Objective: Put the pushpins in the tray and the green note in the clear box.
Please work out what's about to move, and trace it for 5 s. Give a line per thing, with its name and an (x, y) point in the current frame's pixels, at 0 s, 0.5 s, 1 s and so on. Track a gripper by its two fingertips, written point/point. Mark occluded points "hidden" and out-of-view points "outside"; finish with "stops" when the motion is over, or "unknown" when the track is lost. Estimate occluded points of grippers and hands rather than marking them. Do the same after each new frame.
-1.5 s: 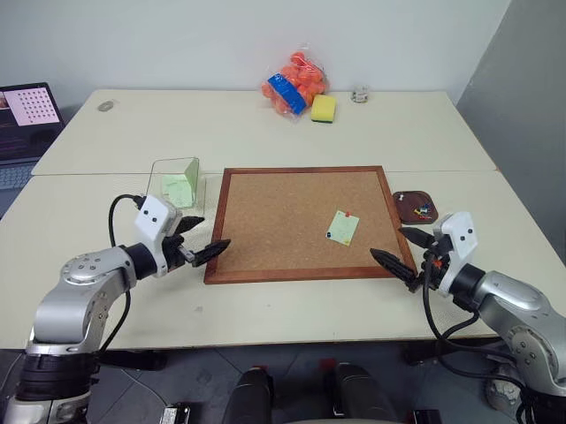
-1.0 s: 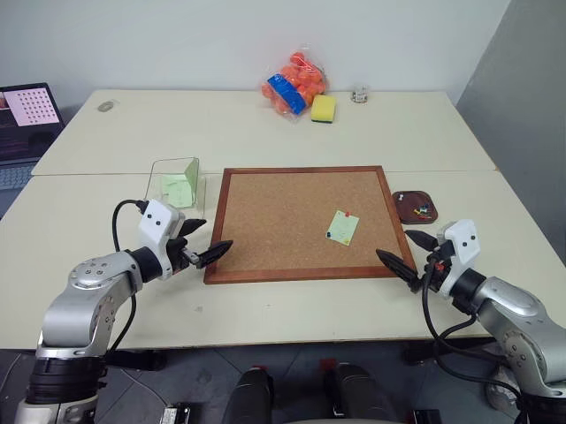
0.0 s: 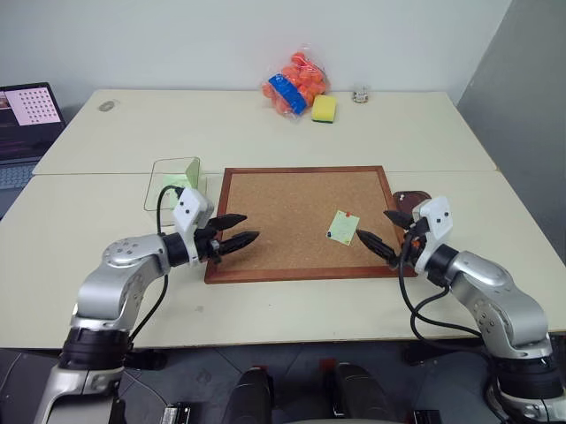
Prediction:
red pushpin: (348, 214) (348, 214) (348, 214) (348, 214) hidden hidden hidden hidden hidden hidden (406, 196)
left gripper: (248, 216)/(260, 232) (264, 222)/(272, 233) (280, 227)/(284, 234) (292, 231)/(293, 234) stops
right gripper: (356, 230)/(383, 211) (349, 225)/(373, 210) (342, 221)/(363, 209) (337, 216)/(353, 208) (339, 212)/(344, 208) (340, 198)/(342, 196) (356, 190)/(359, 187) (384, 192)/(387, 189) (402, 198)/(406, 195) (394, 196)/(413, 192) (384, 196)/(414, 186)

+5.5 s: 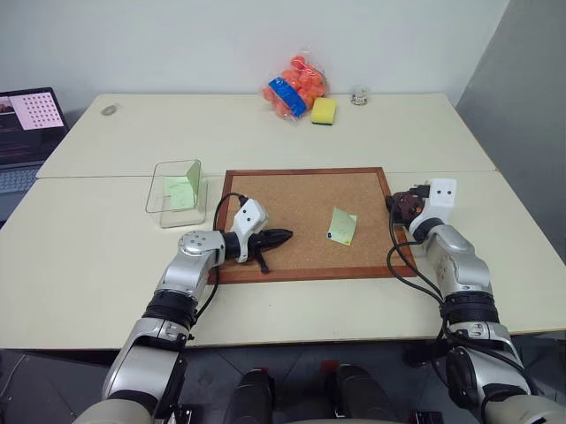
yellow pushpin: (347, 241) (347, 241) (347, 241) (347, 241) (347, 241) hidden hidden hidden hidden (410, 207) (410, 207)
right gripper: (386, 196)/(415, 186) (377, 200)/(408, 188) (323, 253)/(344, 231) (325, 246)/(340, 231) (333, 240)/(339, 234) (338, 237)/(340, 234) (341, 210)/(343, 208) (414, 185)/(417, 184) (409, 193)/(416, 191) (402, 198)/(433, 189) (350, 246)/(374, 227)

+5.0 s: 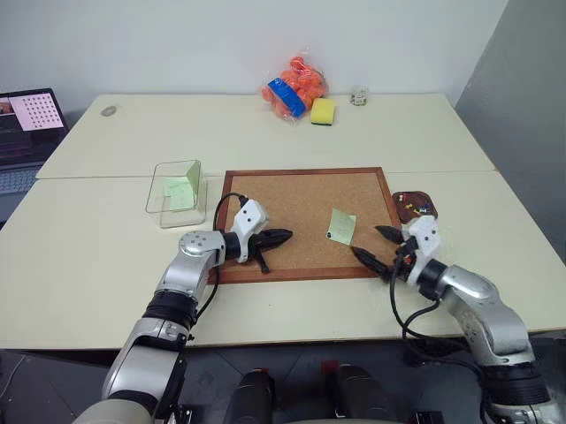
green paper note: (341, 227) (343, 227) (343, 227) (343, 227) (343, 226) (346, 220) (358, 202) (369, 189) (359, 190) (350, 194) (348, 194)
left gripper: (293, 231)/(293, 234) (294, 231)/(294, 234) (293, 231)/(294, 234) (293, 231)/(294, 234) (293, 231)/(294, 234) (294, 231)/(294, 234) (299, 228)/(300, 231) (315, 218)/(318, 223) (318, 209)/(331, 219) (324, 202)/(340, 211) (328, 203)/(340, 208)
right gripper: (350, 246)/(374, 227) (311, 243)/(333, 222) (307, 240)/(326, 222) (309, 236)/(321, 224) (319, 230)/(321, 227) (321, 223)/(323, 221) (328, 197)/(330, 194) (344, 170)/(346, 168) (335, 173)/(336, 170) (322, 180)/(323, 177) (319, 182)/(321, 179)

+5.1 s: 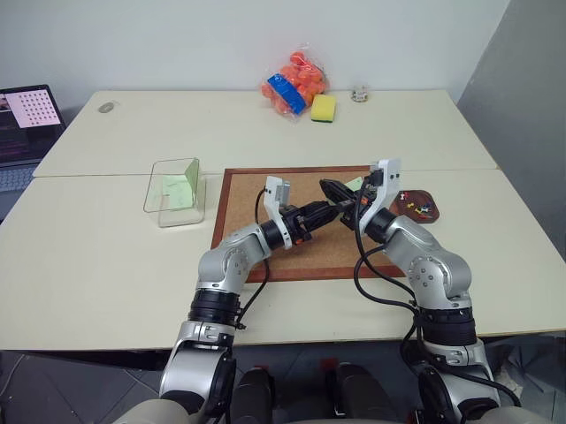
green paper note: (348, 194) (351, 193) (354, 192) (354, 194) (349, 193) (348, 199) (361, 217) (368, 238) (367, 241) (308, 223) (234, 200)
left gripper: (329, 203)/(340, 208) (333, 202)/(341, 206) (338, 200)/(342, 203) (341, 203)/(343, 204) (336, 198)/(337, 200) (333, 199)/(335, 201) (341, 210)/(343, 212) (355, 223)/(356, 228) (354, 227)/(355, 231) (299, 212)/(301, 215) (231, 193)/(233, 195)
right gripper: (319, 182)/(321, 179) (321, 181)/(323, 178) (324, 179)/(325, 176) (333, 174)/(334, 171) (334, 169)/(335, 166) (355, 170)/(356, 168) (402, 179)/(405, 177) (410, 190)/(415, 187) (409, 185)/(437, 188) (380, 190)/(408, 185) (344, 197)/(371, 181)

